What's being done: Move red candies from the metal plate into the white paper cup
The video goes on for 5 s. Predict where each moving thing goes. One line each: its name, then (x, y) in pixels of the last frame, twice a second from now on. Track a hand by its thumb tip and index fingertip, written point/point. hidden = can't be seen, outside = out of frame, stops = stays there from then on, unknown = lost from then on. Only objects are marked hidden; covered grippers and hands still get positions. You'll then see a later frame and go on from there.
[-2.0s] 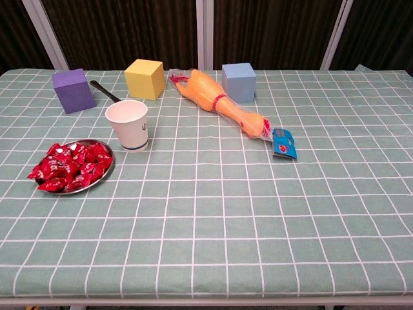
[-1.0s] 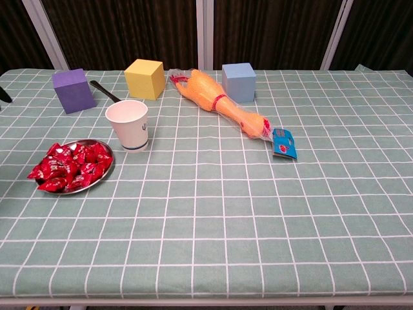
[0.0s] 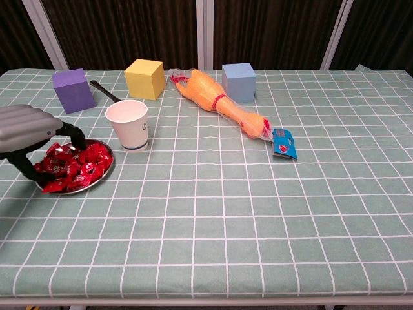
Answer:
red wrapped candy: (63, 156) (61, 153) (67, 127) (93, 92) (123, 115) hidden hidden hidden hidden hidden hidden
red wrapped candy: (79, 156) (74, 163) (72, 163) (72, 163) (72, 163) (72, 163) (72, 163) (71, 162) (65, 160) (61, 159) (62, 147)
red wrapped candy: (77, 182) (73, 181) (72, 181) (72, 181) (72, 181) (72, 181) (71, 181) (71, 180) (69, 177) (70, 175) (72, 162)
red wrapped candy: (70, 170) (63, 174) (59, 174) (59, 174) (59, 174) (59, 174) (59, 174) (58, 174) (57, 172) (56, 171) (65, 170)
five-fingered robot hand: (55, 177)/(84, 149) (64, 165)/(74, 151) (75, 134)/(80, 129) (101, 96)/(105, 91) (117, 101)/(126, 91) (79, 114)/(102, 74) (60, 177)/(92, 144) (62, 186)/(89, 155) (62, 187)/(80, 162) (64, 183)/(74, 165) (69, 168)/(74, 153)

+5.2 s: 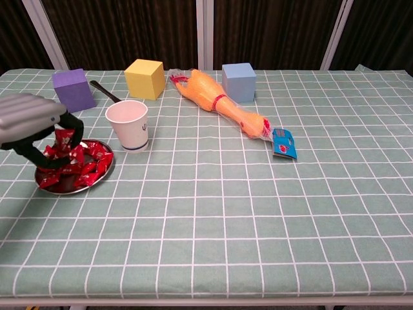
red wrapped candy: (63, 139) (92, 75) (116, 79) hidden hidden hidden hidden hidden hidden hidden hidden
red wrapped candy: (73, 155) (103, 93) (124, 96) hidden hidden hidden hidden hidden hidden hidden hidden
red wrapped candy: (63, 149) (63, 147) (63, 147) (63, 147) (63, 147) (63, 147) (64, 151) (64, 159) (66, 159) (72, 148) (93, 92)
red wrapped candy: (48, 155) (47, 155) (47, 155) (47, 155) (47, 155) (47, 155) (49, 155) (50, 155) (43, 157) (34, 161) (34, 160)
red wrapped candy: (88, 169) (88, 168) (88, 168) (88, 168) (88, 168) (88, 168) (87, 168) (88, 166) (88, 166) (88, 165) (83, 160)
red wrapped candy: (70, 169) (71, 169) (71, 169) (71, 169) (71, 169) (71, 169) (72, 169) (74, 168) (72, 175) (70, 183) (72, 183)
five-fingered robot hand: (70, 160)/(74, 146) (101, 100)/(105, 84) (121, 102)/(126, 89) (122, 98)/(130, 92) (69, 112)/(84, 96) (31, 154)/(52, 123) (44, 172)/(65, 144) (53, 172)/(69, 151) (59, 167)/(69, 152) (67, 151)/(72, 140) (90, 96)/(94, 84)

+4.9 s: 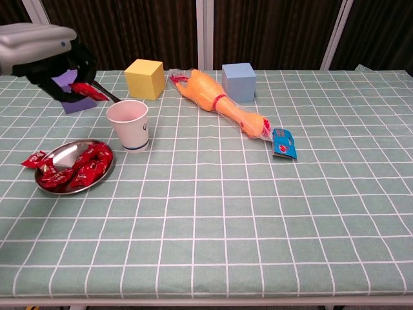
red wrapped candy: (89, 91) (119, 94) (126, 107) (134, 116) stops
red wrapped candy: (34, 160) (34, 160) (34, 160) (34, 160) (34, 160) (34, 160) (34, 160) (32, 158) (44, 129) (91, 101) (120, 111)
five-fingered robot hand: (86, 96)/(90, 83) (116, 98)/(120, 86) (119, 103)/(126, 94) (107, 94)/(118, 87) (71, 104)/(84, 93) (28, 157)/(45, 136) (26, 167)/(40, 150) (27, 162)/(34, 151) (36, 130)/(41, 123) (84, 102)/(88, 95) (114, 102)/(123, 94)

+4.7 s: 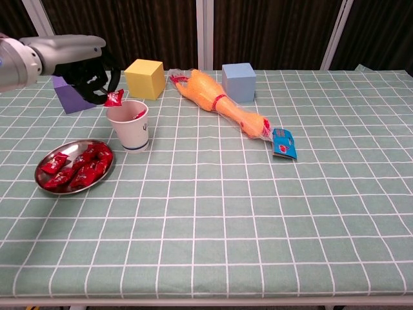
red wrapped candy: (114, 98) (124, 119) stops
red wrapped candy: (83, 160) (83, 160) (83, 160) (82, 161) (82, 161) (79, 160) (77, 159) (75, 152) (67, 117) (103, 92) (121, 86)
red wrapped candy: (83, 176) (83, 176) (83, 176) (83, 176) (83, 176) (82, 176) (81, 174) (79, 166) (70, 130) (105, 104) (122, 99)
red wrapped candy: (72, 183) (72, 183) (72, 183) (72, 183) (69, 178) (67, 173) (66, 168) (64, 162) (65, 158) stops
five-fingered robot hand: (107, 98)/(111, 92) (119, 104)/(130, 95) (73, 136)/(93, 111) (73, 169)/(97, 140) (78, 183)/(100, 157) (78, 185)/(93, 165) (78, 181)/(89, 166) (79, 172)/(86, 158) (74, 138)/(77, 123) (110, 111)/(113, 98) (125, 106)/(130, 94)

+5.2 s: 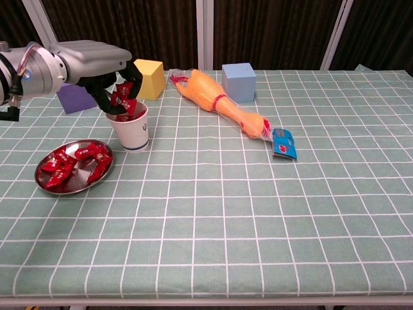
red wrapped candy: (124, 90) (128, 89) (134, 110) (132, 115) stops
red wrapped candy: (124, 103) (127, 100) (125, 112) stops
red wrapped candy: (65, 158) (65, 158) (65, 158) (65, 158) (65, 158) (65, 158) (65, 158) (65, 158) (65, 148) (68, 103) (114, 85)
five-fingered robot hand: (127, 110)/(132, 98) (129, 107)/(139, 99) (124, 108)/(139, 99) (103, 96)/(120, 77) (55, 136)/(72, 112) (53, 163)/(68, 143) (63, 165)/(73, 150) (64, 164)/(70, 153) (66, 153)/(67, 144) (68, 107)/(69, 98) (114, 88)/(115, 79)

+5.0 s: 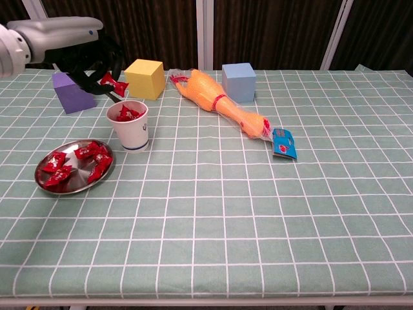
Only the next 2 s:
red wrapped candy: (114, 85) (128, 102) (133, 107) stops
five-fingered robot hand: (114, 88)/(115, 79) (126, 104)/(128, 96) (124, 107)/(134, 99) (108, 98)/(130, 75) outside

